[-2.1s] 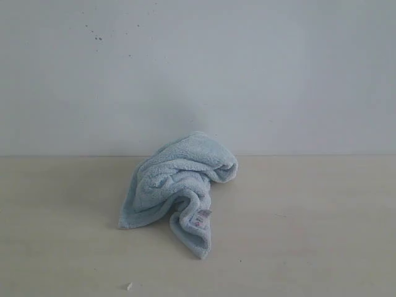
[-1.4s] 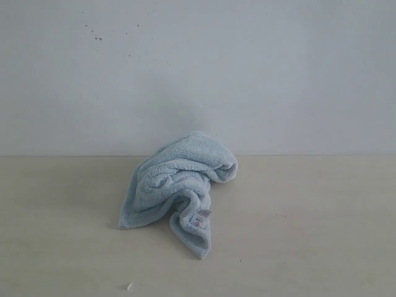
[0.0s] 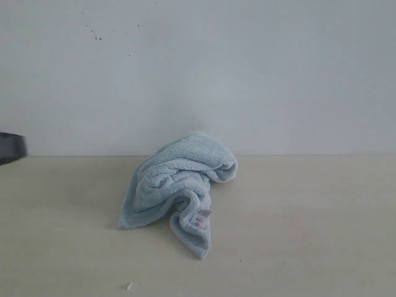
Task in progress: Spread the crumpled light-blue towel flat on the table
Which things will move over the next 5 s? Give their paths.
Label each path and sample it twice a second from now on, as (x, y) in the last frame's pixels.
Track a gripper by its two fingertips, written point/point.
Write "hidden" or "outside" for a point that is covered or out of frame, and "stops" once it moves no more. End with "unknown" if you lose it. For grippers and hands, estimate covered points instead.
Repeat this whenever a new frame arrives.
light-blue towel: (178, 186) (178, 186) (178, 186) (178, 185) (178, 185) (178, 184) (133, 202) (89, 220) (70, 234) (69, 239) (69, 241)
robot's left gripper: (22, 147)/(24, 146) (111, 209)/(141, 203) (119, 215)/(147, 210) (119, 220)/(142, 216) (134, 222)/(136, 221) (112, 202)/(114, 203) outside outside outside stops
robot's right gripper: outside outside outside outside outside outside outside outside outside outside (265, 155)/(268, 154)

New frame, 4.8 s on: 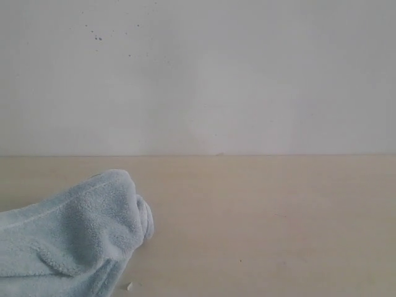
light-blue towel: (69, 241) (69, 241) (69, 241) (69, 241) (69, 242) (80, 252) (61, 264) (66, 265) (54, 268) (37, 271) (28, 282)
robot's right gripper: outside (168, 147)/(198, 145) (106, 183)/(136, 178) (106, 196)/(136, 190) (108, 216)/(128, 211) (75, 261)/(75, 260) outside outside (41, 255)/(71, 245) outside outside

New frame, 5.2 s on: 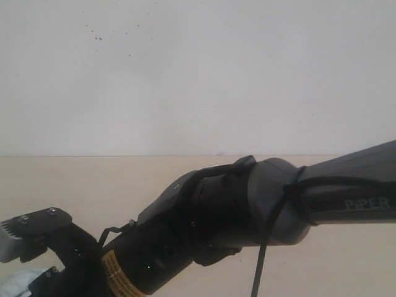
light-blue towel: (25, 286) (33, 286) (45, 286) (50, 285) (51, 285) (52, 285) (122, 275) (154, 276) (163, 275) (168, 273) (172, 272)
robot's right gripper: outside outside outside/(109, 284) outside/(120, 284) outside outside (223, 249)/(230, 249) (282, 280)/(290, 280) outside (254, 213)/(275, 218) (210, 286)/(236, 276)

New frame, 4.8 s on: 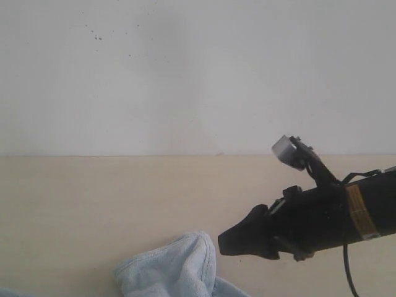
light-blue towel: (172, 271) (171, 272) (170, 273) (168, 275) (165, 276) (163, 277) stops
robot's right gripper: (219, 244)/(243, 242) outside outside outside outside outside (176, 264)/(208, 248) (182, 289)/(212, 272) outside/(215, 280) outside/(211, 282) (190, 296)/(216, 277)

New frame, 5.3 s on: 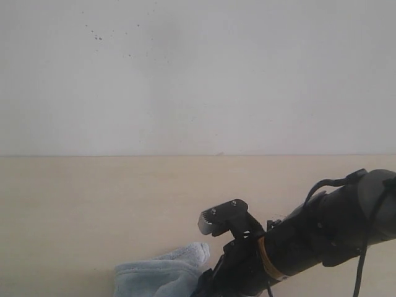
light-blue towel: (162, 277) (179, 269) (216, 266) (258, 266) (285, 257) (349, 274) (364, 281) hidden (213, 267) (220, 271) (232, 276)
robot's right gripper: outside/(219, 285) (206, 293)/(211, 289) (269, 233)/(274, 231) (331, 290)/(337, 289) (375, 205)/(383, 203) outside outside outside outside (374, 207)/(379, 202) (354, 207)/(359, 203)

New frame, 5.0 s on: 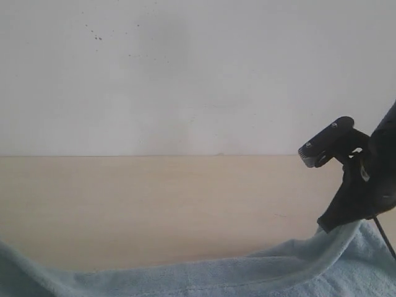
light-blue towel: (232, 276) (220, 267) (220, 265) (220, 265) (220, 265) (222, 264) (232, 260) (238, 260) stops
robot's right gripper: (354, 207)/(359, 203) (271, 113)/(303, 97) (346, 181)/(357, 176) (369, 260)/(374, 257) (367, 274)/(371, 271) (363, 284)/(367, 281) outside outside outside (380, 236)/(385, 235) (368, 244)/(373, 242)

